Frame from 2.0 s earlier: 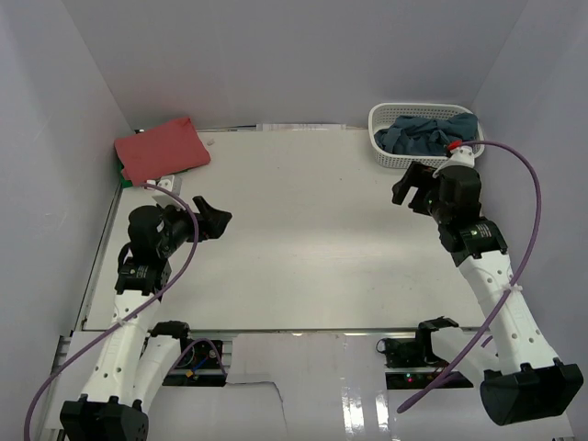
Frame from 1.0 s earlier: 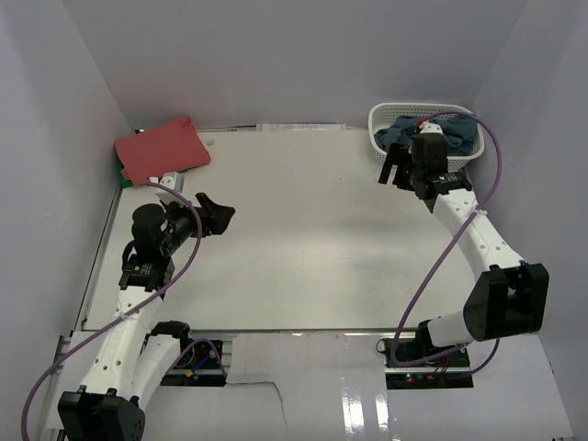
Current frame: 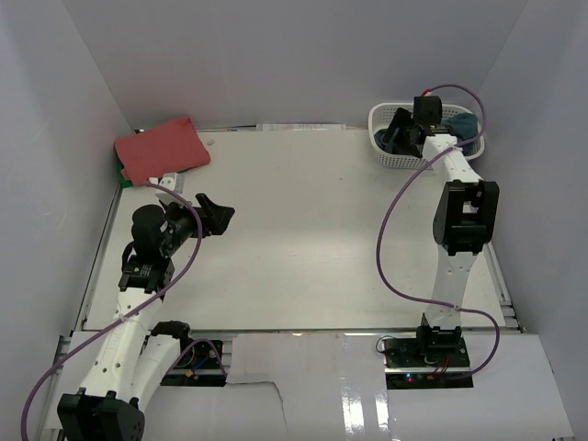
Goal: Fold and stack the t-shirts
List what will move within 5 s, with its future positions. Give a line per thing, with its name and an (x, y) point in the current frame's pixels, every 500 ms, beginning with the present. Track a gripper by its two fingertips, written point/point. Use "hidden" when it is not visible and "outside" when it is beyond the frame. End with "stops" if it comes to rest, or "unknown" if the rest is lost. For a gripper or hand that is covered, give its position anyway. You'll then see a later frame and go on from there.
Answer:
dark blue t-shirt: (426, 135) (426, 135) (421, 133) (410, 151) (395, 186) (380, 221) (377, 231) (376, 235) (369, 231) (366, 231) (363, 231)
robot's right gripper: (386, 141)/(406, 151) (387, 140)/(394, 143) (386, 127)/(386, 127) (399, 55)/(399, 55) (425, 34)/(425, 34) (382, 126)/(382, 126) (435, 163)/(435, 163) (362, 163)/(362, 163) (301, 148)/(319, 143) (330, 187)/(358, 177) (349, 261)/(377, 251)

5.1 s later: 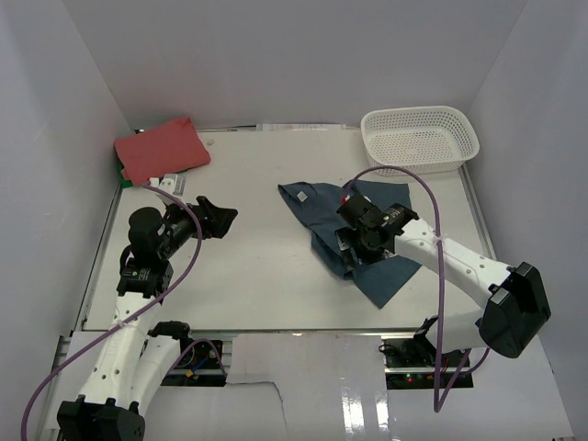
dark blue t-shirt: (362, 231) (362, 231) (362, 231) (362, 231) (356, 232) (334, 237) (330, 231) (326, 224) stops
robot's left gripper: (213, 207)/(236, 210) (213, 207)/(236, 210) (213, 208)/(236, 210) (213, 208)/(236, 210) (214, 208)/(237, 210) (214, 208)/(237, 210) (214, 208)/(237, 211) (255, 217)/(274, 226) (314, 246)/(336, 262) (332, 277)/(348, 303) (353, 267)/(360, 297)
robot's right gripper: (354, 266)/(382, 256) (364, 295)/(385, 289) (370, 303)/(389, 297) (379, 304)/(390, 300) (368, 297)/(368, 297) (272, 229)/(272, 229) (359, 139)/(359, 139) (352, 126)/(352, 126) (340, 132)/(340, 132) (345, 130)/(345, 130) (345, 134)/(345, 134)

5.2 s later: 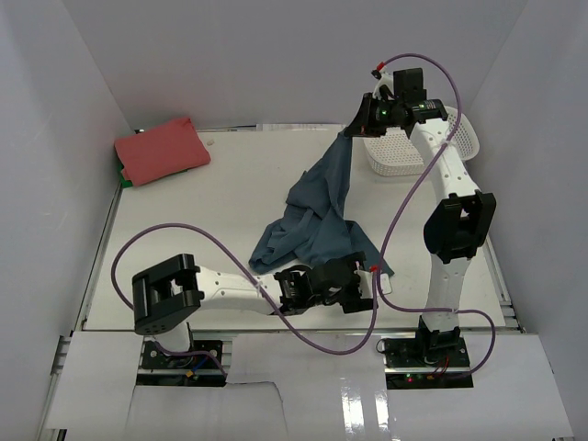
dark blue t-shirt: (325, 222) (325, 222) (325, 222) (325, 222) (326, 221) (327, 229) (325, 244) (325, 244) (325, 245) (325, 245) (321, 238)
robot's left gripper: (362, 266)/(370, 295) (363, 266)/(369, 291) (365, 270)/(370, 295) (362, 274)/(366, 294) (356, 274)/(356, 274) (315, 249)/(317, 252) (266, 235)/(268, 236) (322, 277)/(329, 282) (326, 295)/(342, 299) (318, 297)/(341, 302) (298, 290)/(320, 291)
robot's right gripper: (346, 133)/(346, 133) (349, 135)/(349, 135) (350, 136)/(350, 136) (351, 136)/(351, 136) (354, 136)/(354, 136) (374, 138)/(374, 138) (384, 134)/(384, 134) (378, 144)/(378, 144) (373, 146)/(378, 148) stops

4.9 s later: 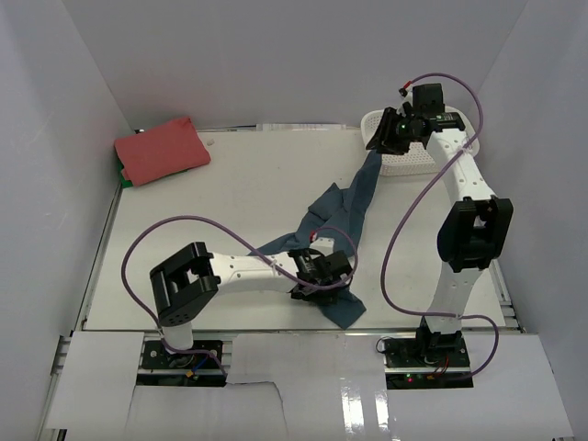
dark blue t-shirt: (325, 244) (312, 223) (308, 215) (304, 215) stops
robot's left gripper: (306, 296)/(329, 299) (275, 265)/(296, 263) (261, 210)/(282, 208) (255, 201)/(275, 198) (290, 257)/(310, 258) (283, 261)/(299, 259) (286, 271)/(302, 270) (288, 276)/(303, 275) (290, 278)/(303, 277) (293, 280)/(293, 280) (289, 274)/(289, 274)
robot's right gripper: (368, 147)/(377, 151) (368, 149)/(378, 152) (347, 170)/(356, 171) (344, 180)/(353, 181) (343, 186)/(353, 188) (345, 184)/(355, 185) (350, 182)/(360, 183) (351, 182)/(362, 183) (352, 181)/(363, 182) (354, 179)/(365, 180) (358, 183)/(369, 184)

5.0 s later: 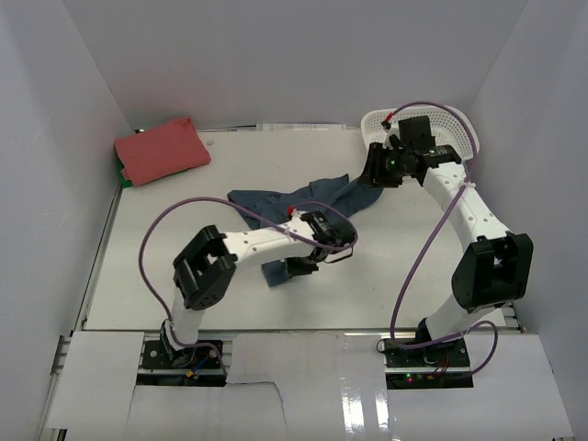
dark blue t-shirt: (300, 216) (294, 215) (282, 218) (264, 222) (251, 224) (248, 224) (247, 224) (247, 224) (247, 224) (256, 211) (274, 188)
robot's left gripper: (289, 273)/(289, 273) (224, 234)/(224, 234) (185, 231)/(185, 231) (156, 224)/(156, 224) (144, 218)/(144, 218) (142, 212)/(142, 212) (143, 211)/(143, 211) (144, 212)/(144, 212) (145, 212)/(145, 212) (162, 206)/(162, 206) (175, 185)/(175, 185)
robot's right gripper: (358, 183)/(369, 184) (363, 176)/(380, 179) (362, 191)/(380, 193) (340, 205)/(358, 206) (341, 220)/(356, 224) (338, 214)/(350, 219) (338, 217)/(350, 222) (340, 215)/(347, 219) (343, 217)/(343, 217) (341, 163)/(341, 163) (353, 122)/(353, 122)

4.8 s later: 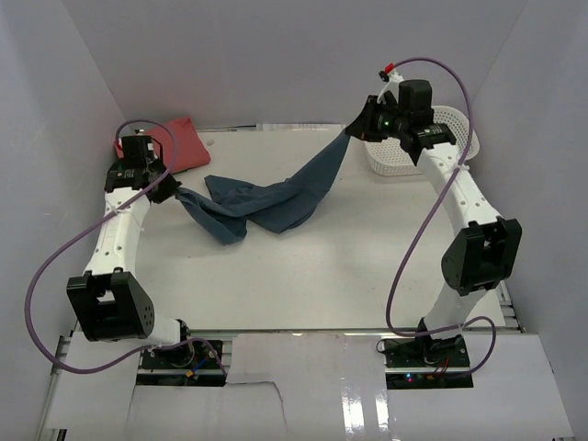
dark blue t-shirt: (266, 198) (287, 181) (316, 223) (339, 260) (313, 252) (291, 248) (316, 283) (341, 319) (361, 338) (346, 313) (288, 311)
robot's left gripper: (176, 191)/(176, 191) (187, 157)/(187, 157) (200, 174)/(200, 174) (148, 155)/(148, 155) (66, 178)/(66, 178) (85, 205)/(85, 205) (69, 213)/(69, 213) (66, 213)/(66, 213) (35, 215)/(35, 215) (107, 212)/(107, 212) (166, 229)/(166, 229)
robot's right gripper: (347, 130)/(347, 130) (381, 101)/(381, 101) (443, 140)/(443, 140) (522, 157)/(522, 157) (469, 114)/(469, 114) (508, 157)/(508, 157) (575, 165)/(575, 165) outside outside (466, 126)/(466, 126) (354, 188)/(354, 188)

